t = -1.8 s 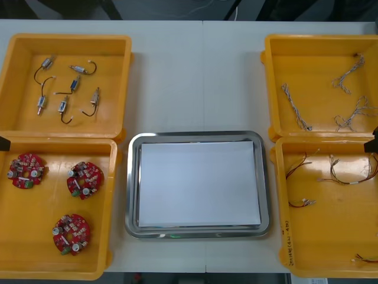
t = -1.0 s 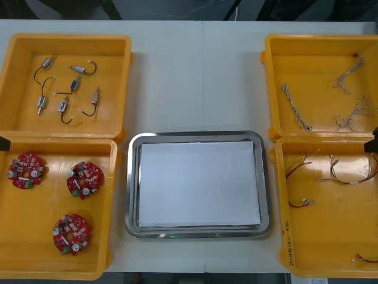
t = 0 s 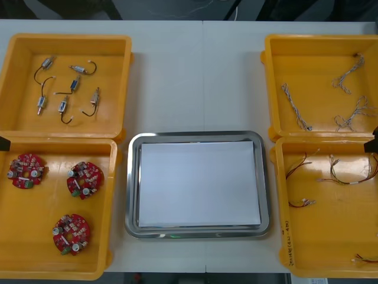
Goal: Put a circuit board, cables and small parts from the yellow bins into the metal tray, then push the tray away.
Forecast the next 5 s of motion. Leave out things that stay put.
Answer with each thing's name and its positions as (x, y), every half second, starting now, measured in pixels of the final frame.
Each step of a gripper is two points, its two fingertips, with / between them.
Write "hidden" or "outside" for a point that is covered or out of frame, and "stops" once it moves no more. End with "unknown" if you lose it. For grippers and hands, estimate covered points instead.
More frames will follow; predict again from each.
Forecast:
robot's left gripper: (7, 147)/outside (7, 147)/outside (7, 147)/outside (7, 147)/outside (7, 147)/outside (7, 147)/outside (10, 152)/outside (11, 155)/outside (18, 172)/outside (30, 187)/(8, 188) (40, 201)/(19, 200)
robot's right gripper: (365, 149)/outside (365, 149)/outside (365, 149)/outside (365, 149)/outside (365, 149)/outside (365, 149)/outside (365, 149)/outside (365, 146)/outside (364, 155)/outside (368, 183)/outside (372, 198)/outside

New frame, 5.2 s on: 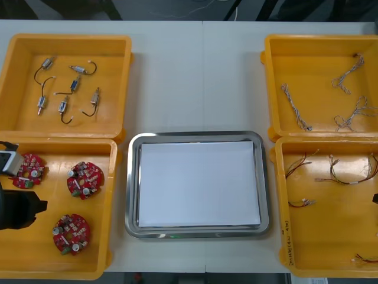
round red circuit board: (71, 234) (71, 234) (71, 234) (71, 234) (71, 234) (71, 234) (68, 233) (67, 230) (57, 224) (53, 218) (49, 212)
red, black and yellow cable: (372, 257) (372, 257) (372, 257) (372, 257) (372, 257) (372, 256) (372, 252) (375, 243) (373, 222) (361, 220) (349, 218)
robot's left gripper: (45, 205)/(24, 204) (52, 219)/(32, 215) (59, 225)/(40, 221) (61, 233)/(42, 229) (62, 234)/(44, 229) (64, 232)/(48, 227) (59, 230)/(54, 228) (58, 227)/(53, 225) (48, 221)/(42, 220) (42, 213)/(36, 212) (38, 210)/(32, 209)
robot's right gripper: (374, 199)/outside (374, 205)/outside (374, 211)/outside (372, 213)/outside (368, 215)/outside (372, 221)/outside (375, 222)/(376, 223) outside (369, 200)/(371, 201) (346, 196)/(348, 197) (337, 196)/(338, 197)

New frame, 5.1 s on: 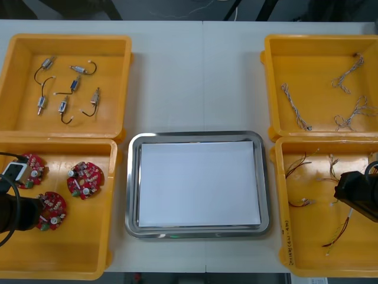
robot's left gripper: (38, 209)/(33, 209) (47, 209)/(28, 207) (32, 202)/(12, 202) (18, 194)/outside (29, 197)/(13, 186) (47, 216)/(33, 203) (46, 223)/(32, 210) (48, 231)/(35, 219) (56, 228)/(43, 216) (56, 233)/(43, 220) (57, 232)/(44, 220)
robot's right gripper: (336, 196)/(337, 197) (332, 195)/(339, 199) (326, 191)/(343, 202) (337, 190)/(357, 200) (351, 185)/(371, 197) (363, 196)/outside (362, 203)/outside (348, 209)/(365, 225) (347, 212)/(363, 227) (341, 212)/(356, 226) (345, 217)/(349, 221)

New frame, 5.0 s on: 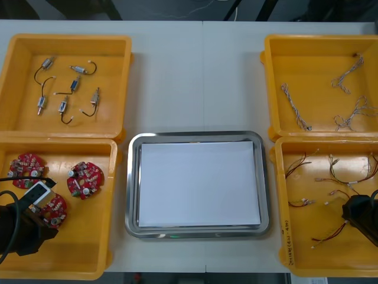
round red circuit board: (48, 211) (48, 211) (49, 211) (48, 210) (39, 204) (29, 198) (28, 189) (60, 180) (101, 179) (140, 182) (158, 191)
red, black and yellow cable: (341, 217) (347, 217) (361, 212) (371, 205) (351, 192) (331, 178) (315, 172) (307, 174) (304, 175) stops
robot's left gripper: (57, 232)/(44, 220) (57, 232)/(45, 220) (56, 233)/(44, 221) (51, 228)/(50, 226) (40, 223)/(39, 221) (22, 206)/(20, 204) (19, 212)/(17, 210) (55, 196)/(52, 194) (98, 195)/(96, 193) (137, 197)/(135, 195) (158, 205)/(156, 203)
robot's right gripper: (345, 217)/(349, 221) (349, 219)/(349, 220) outside outside (370, 162)/(371, 162) (339, 154)/(339, 154) (311, 165)/(312, 164) (303, 167)/(303, 167) stops

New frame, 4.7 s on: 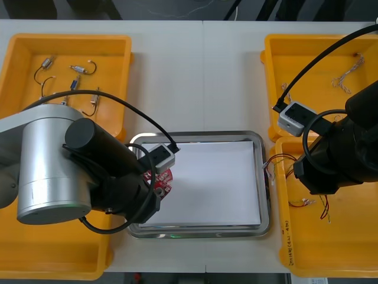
round red circuit board: (152, 185) (161, 195) (164, 201) stops
red, black and yellow cable: (303, 176) (304, 175) (305, 174) (305, 174) (305, 174) (304, 174) (261, 178) (233, 186) (228, 191) (224, 197) (222, 202)
robot's left gripper: (149, 200)/(147, 198) (159, 207)/(157, 205) (164, 217)/(162, 215) (165, 219)/(163, 216) (166, 224)/(154, 208) (157, 207)/(142, 194) (123, 174)/(104, 166) (70, 156)/(48, 153) (37, 131)/(13, 134) (26, 128)/(3, 129) (19, 118)/outside
robot's right gripper: (301, 168)/(301, 167) (302, 167)/(303, 167) (303, 167)/(304, 166) (303, 166)/(304, 166) (303, 166)/(304, 166) (302, 167)/(302, 166) (256, 170)/(256, 169) (229, 178)/(229, 177) (219, 181)/(219, 180) (217, 191)/(217, 191) (213, 196)/(213, 196)

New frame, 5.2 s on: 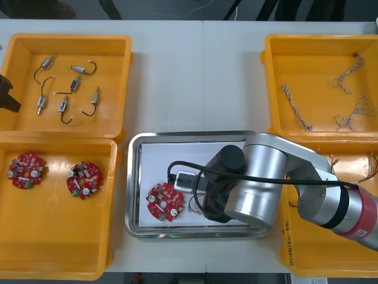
small metal solenoid with wire: (43, 99) (43, 99) (43, 99) (43, 99) (43, 99) (43, 99) (43, 99) (43, 99) (41, 98) (32, 91) (25, 85)
robot's left gripper: (18, 111)/outside (30, 98)/(10, 97) (45, 99)/(27, 95) (40, 100)/(23, 95) (41, 99)/(24, 95) (48, 102)/(31, 98) (52, 105)/(36, 102) (48, 105)/(42, 103) (50, 110)/(45, 108) (36, 99)/(30, 98) (33, 100)/(26, 98)
robot's right gripper: (211, 196)/(211, 196) (212, 200)/(214, 191) (213, 202)/(217, 182) (225, 171)/(233, 150) (237, 131)/(254, 115) (267, 96)/(287, 85) (314, 79)/(336, 75) (335, 84)/(358, 83) (346, 98)/(368, 99) (350, 104)/(372, 107) (352, 97)/(373, 102)

